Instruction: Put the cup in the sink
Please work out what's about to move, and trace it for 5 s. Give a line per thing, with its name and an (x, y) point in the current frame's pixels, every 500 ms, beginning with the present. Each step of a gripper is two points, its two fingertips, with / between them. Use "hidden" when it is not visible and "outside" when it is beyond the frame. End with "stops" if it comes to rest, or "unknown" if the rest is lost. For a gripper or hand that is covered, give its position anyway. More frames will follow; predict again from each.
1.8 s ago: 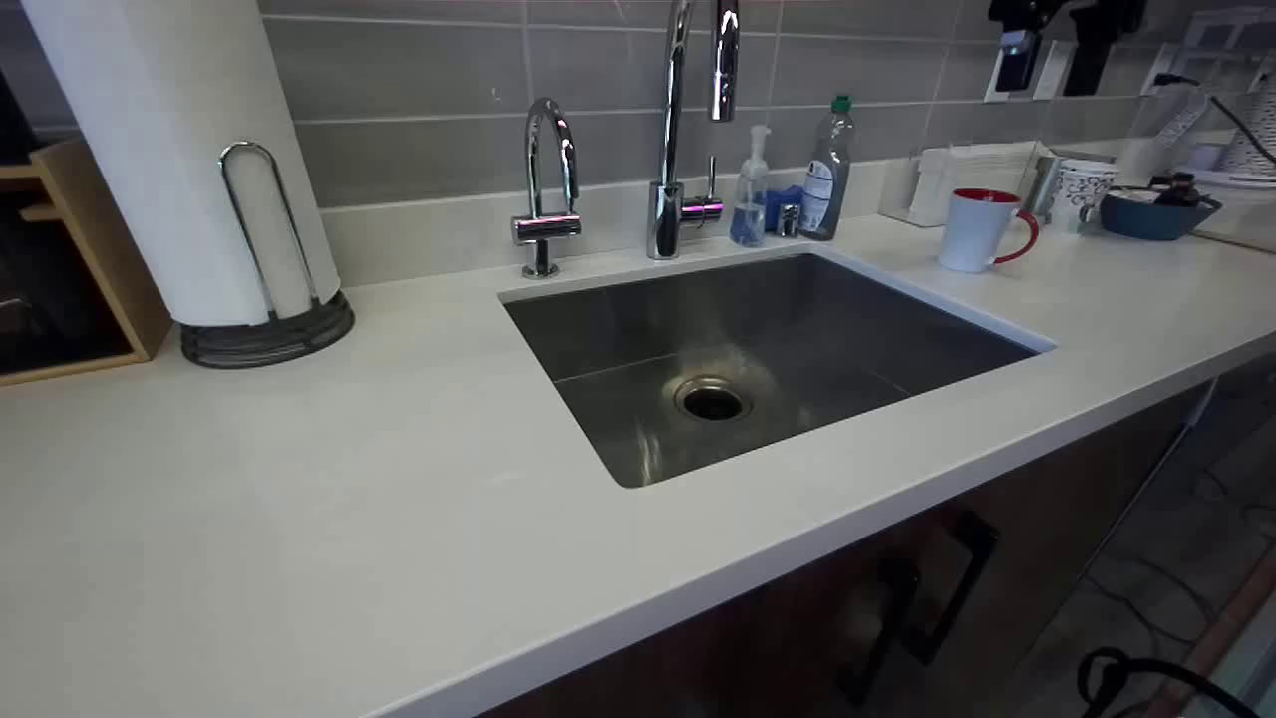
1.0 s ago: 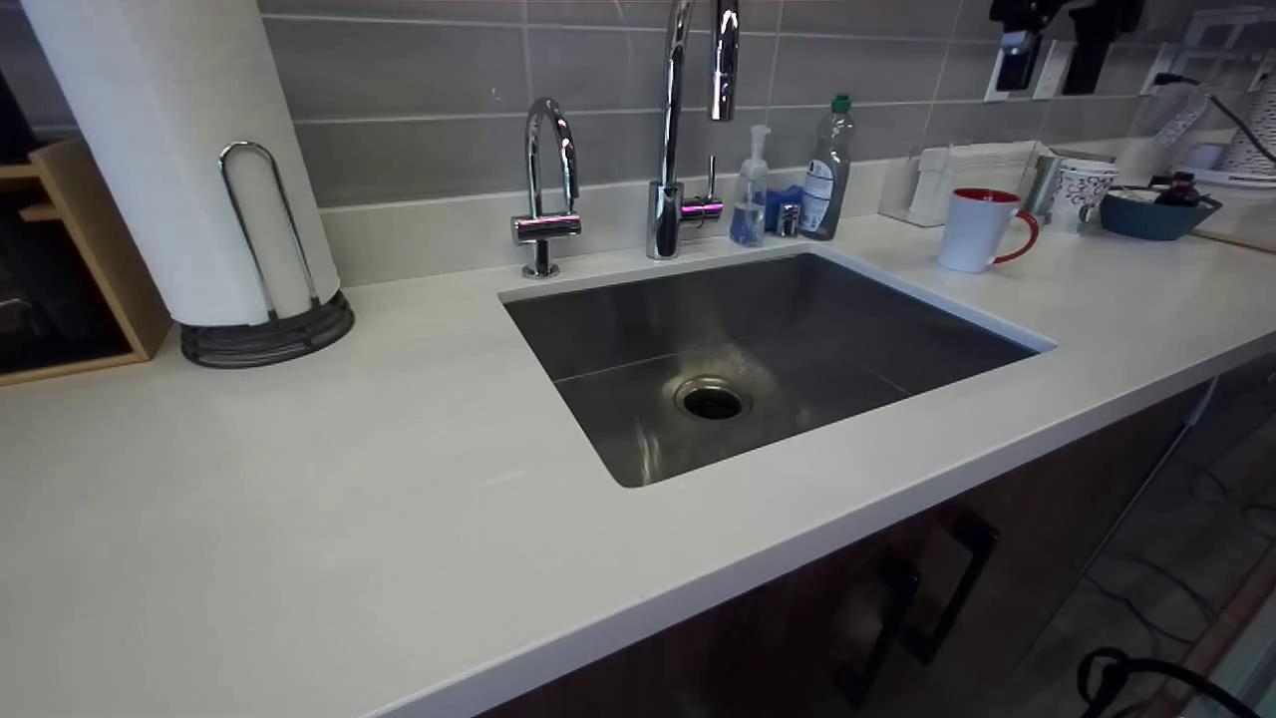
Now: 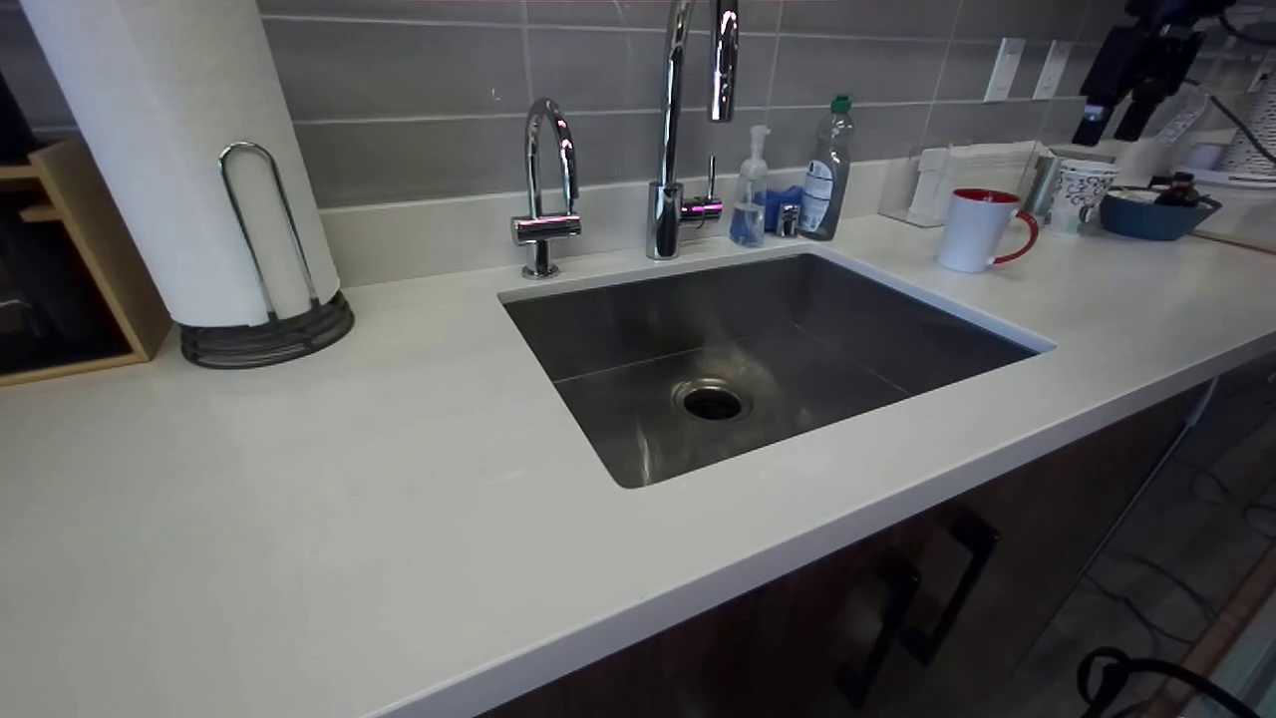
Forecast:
gripper: (1125, 139)/(1086, 144) (1125, 150)/(1086, 158) (1107, 166)/(1080, 179) (1096, 206)/(1077, 222) (1059, 218)/(1043, 233) (1044, 229)/(1027, 241) (1032, 236)/(1016, 245) (1027, 238)/(1017, 243) (1027, 240)/(1018, 244) stops

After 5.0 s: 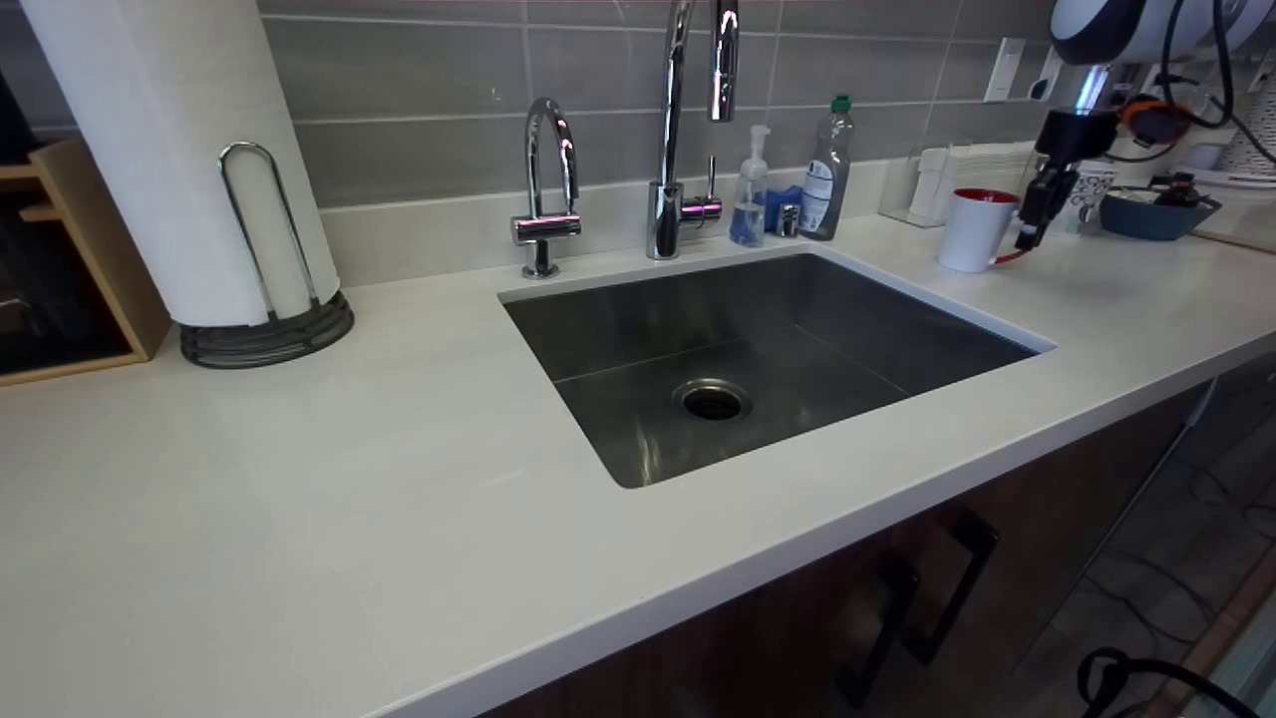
white mug with red handle: (983, 229) (983, 229) (983, 229) (975, 216) (967, 203) (959, 201) (958, 207) (930, 222) (858, 276) (769, 350) (730, 393)
gripper: (1032, 245)/(1026, 249) (1031, 245)/(1026, 248) (1030, 244)/(1026, 247) (1019, 232)/(1015, 235) (1014, 221)/(1012, 224) (1016, 215)/(1020, 219) (1013, 223)/(1018, 226) (1006, 229)/(1012, 233) (866, 267)/(875, 271) (801, 338)/(811, 342) (760, 376)/(770, 381)

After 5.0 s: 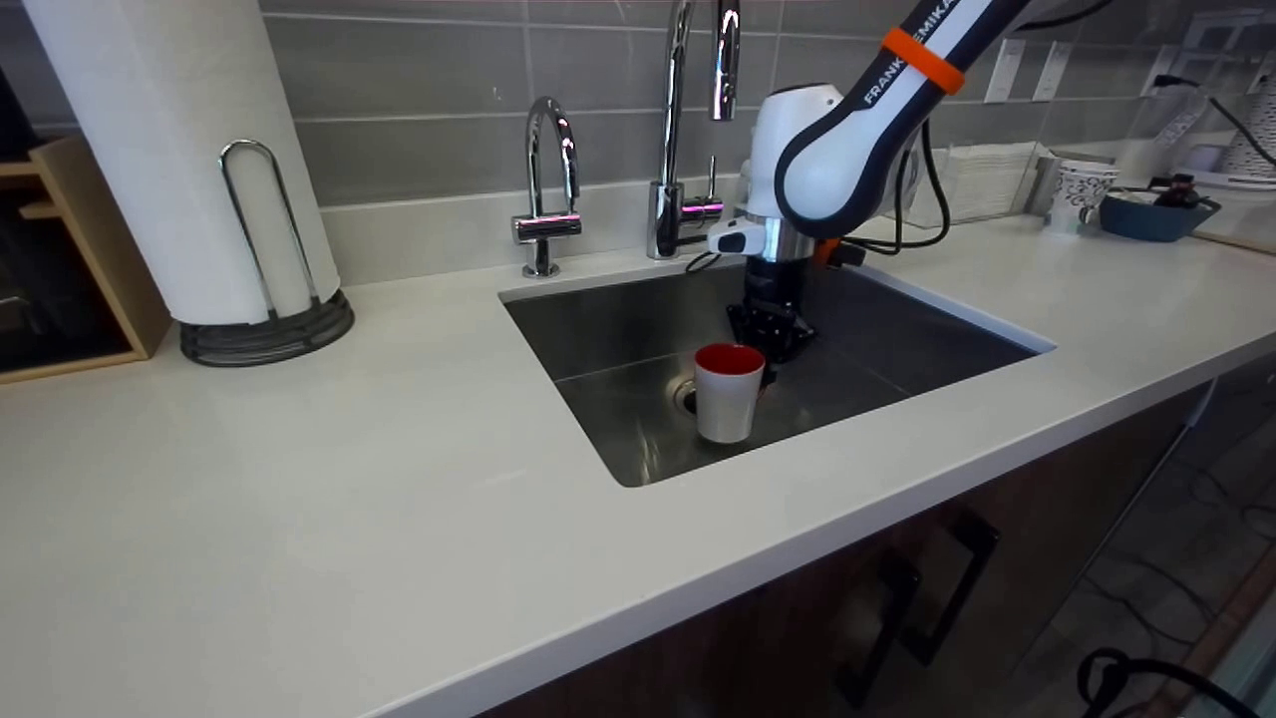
gripper: (760, 376)/(770, 381) (746, 381)/(755, 386) (742, 385)/(750, 391) (747, 386)/(754, 391) (747, 385)/(754, 390) (747, 384)/(754, 390) (736, 376)/(760, 394) (741, 359)/(774, 383) (772, 309)/(797, 328) (795, 256)/(808, 272) (802, 202)/(808, 217)

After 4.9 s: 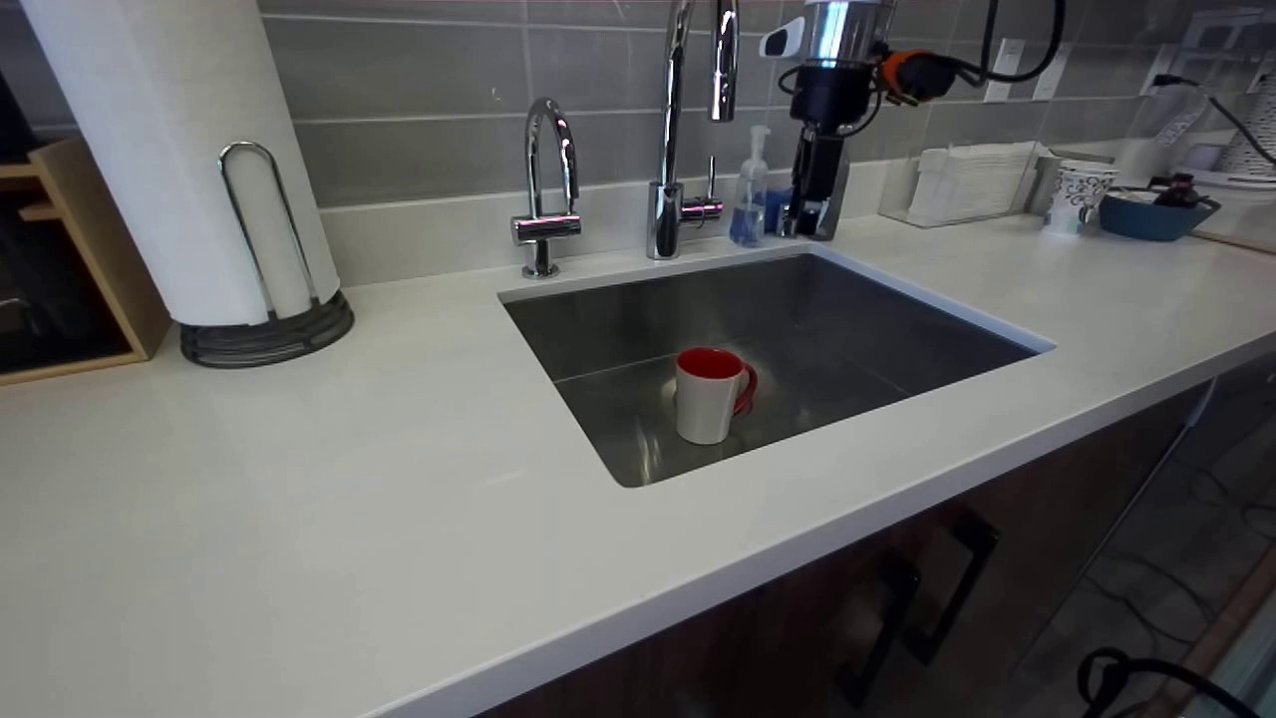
gripper: (799, 217)/(806, 233) (806, 149)/(806, 159) (806, 143)/(805, 151) (822, 120)/(804, 115) (827, 69)/(773, 61) (829, 45)/(755, 47) (795, 52)/(722, 55) (786, 67)/(715, 73) (797, 67)/(725, 75) stops

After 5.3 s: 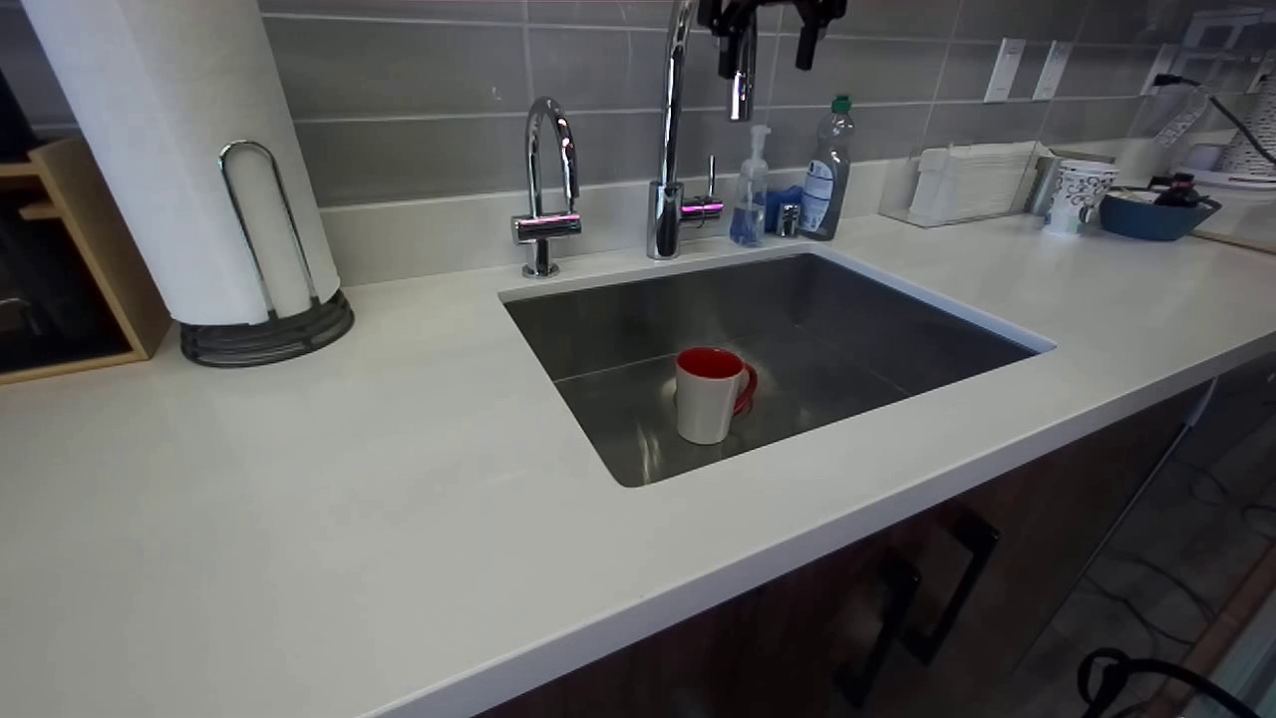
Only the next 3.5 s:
gripper: (802, 67)/(730, 75) (803, 66)/(731, 75) (789, 58)/(718, 66) (830, 33)/(756, 41) outside (957, 9)/(914, 31) stops

